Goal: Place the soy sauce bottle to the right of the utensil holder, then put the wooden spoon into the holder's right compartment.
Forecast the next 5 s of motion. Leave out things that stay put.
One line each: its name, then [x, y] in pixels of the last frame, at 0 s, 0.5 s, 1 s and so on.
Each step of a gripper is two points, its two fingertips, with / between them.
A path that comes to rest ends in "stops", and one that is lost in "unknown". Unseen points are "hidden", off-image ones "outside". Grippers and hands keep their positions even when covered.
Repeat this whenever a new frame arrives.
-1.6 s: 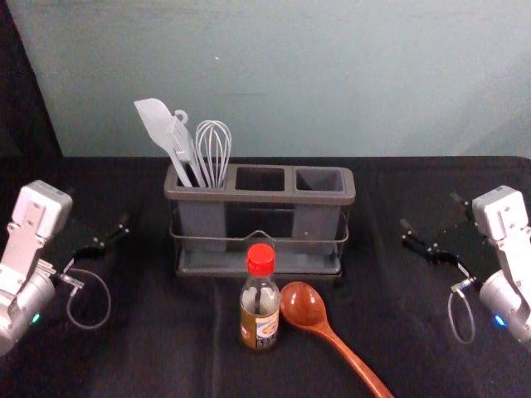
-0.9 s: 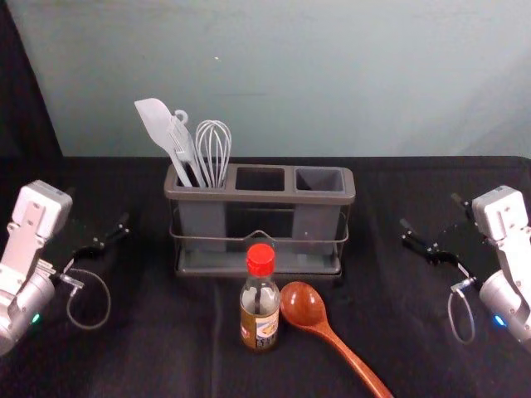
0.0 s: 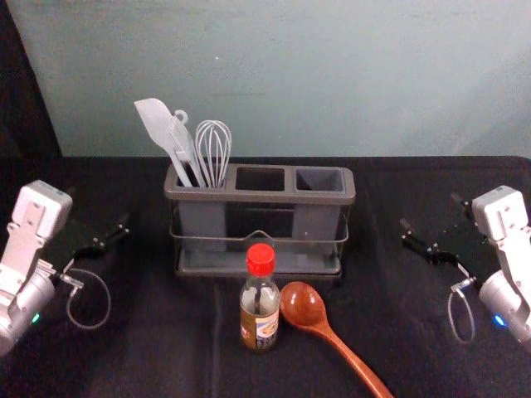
red-capped soy sauce bottle: [260, 302] [260, 302] [260, 302] [260, 302] [260, 302] [260, 302] [260, 302] [262, 301] [266, 298] [288, 299] [337, 283]
robot's right gripper: [403, 223]/[450, 197] [403, 222]/[450, 197] [410, 234]/[463, 207] [352, 305]/[393, 259] [275, 318]/[305, 265] [243, 290]/[274, 241] [229, 281]/[259, 232] [231, 277]/[259, 235] [239, 265]/[252, 245] [259, 265]/[272, 244] [377, 274]/[390, 255]

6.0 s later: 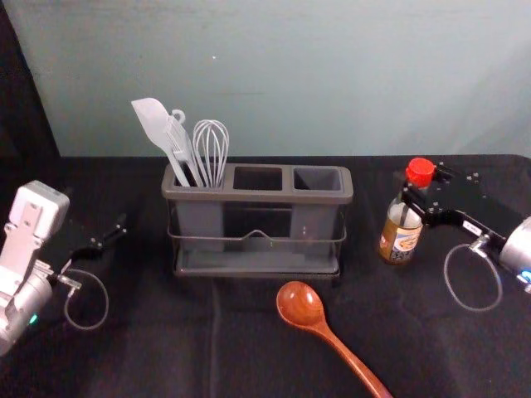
red-capped soy sauce bottle: [405, 216] [388, 213] [381, 218] stops
robot's right gripper: [399, 177]/[415, 165] [379, 175]/[395, 163] [370, 179]/[386, 168] [372, 181]/[387, 169] [363, 187]/[396, 162] [361, 189]/[401, 160] [393, 182]/[438, 148] [357, 253]/[393, 203] [304, 324]/[337, 279] [298, 325]/[331, 287] [286, 323]/[318, 286]

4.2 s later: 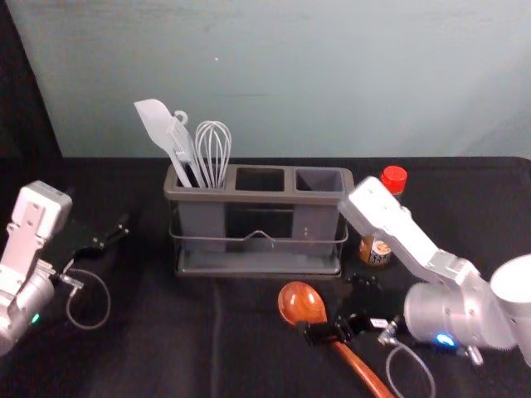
robot's right gripper: [300, 328]/[334, 287] [293, 324]/[326, 286] [280, 324]/[312, 287] [271, 325]/[303, 287] [277, 321]/[310, 283] [276, 320]/[309, 283] [272, 317]/[305, 279] [274, 319]/[307, 282] [275, 319]/[308, 282] [277, 316]/[305, 285] [277, 316]/[305, 285]

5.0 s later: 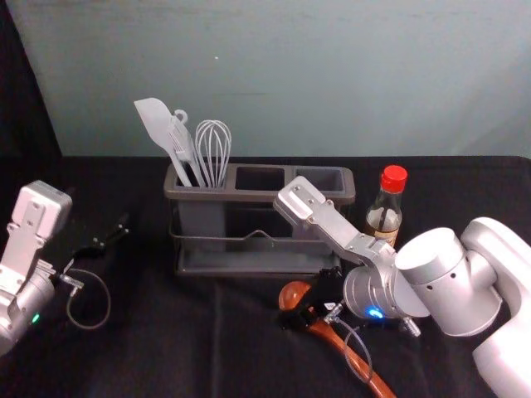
wooden spoon: [330, 334] [320, 293] [324, 212] [316, 141] [312, 95] [307, 86] [304, 99] [306, 143] [313, 178] [327, 193] [334, 194]
robot's right gripper: [277, 316]/[305, 285] [274, 281]/[305, 246] [282, 187]/[322, 142] [281, 111]/[323, 67] [280, 59]/[320, 17] [275, 53]/[312, 18] [272, 61]/[307, 27] [281, 111]/[314, 78] [304, 157]/[336, 125] [305, 168]/[336, 136] [305, 166]/[336, 135]

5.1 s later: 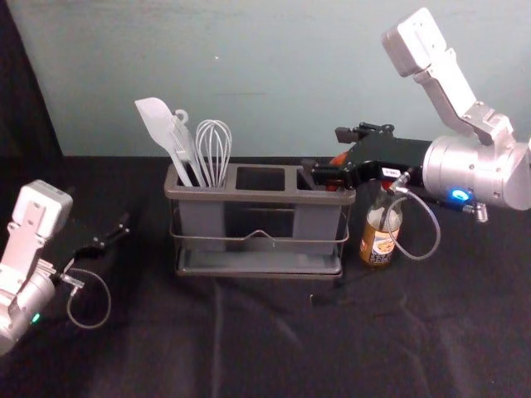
robot's right gripper: [305, 165]/[336, 135] [303, 169]/[340, 132] [303, 166]/[342, 127] [328, 155]/[382, 116] [366, 183]/[431, 155] [384, 246]/[447, 227] [381, 270]/[440, 255] [380, 275]/[438, 261] stops

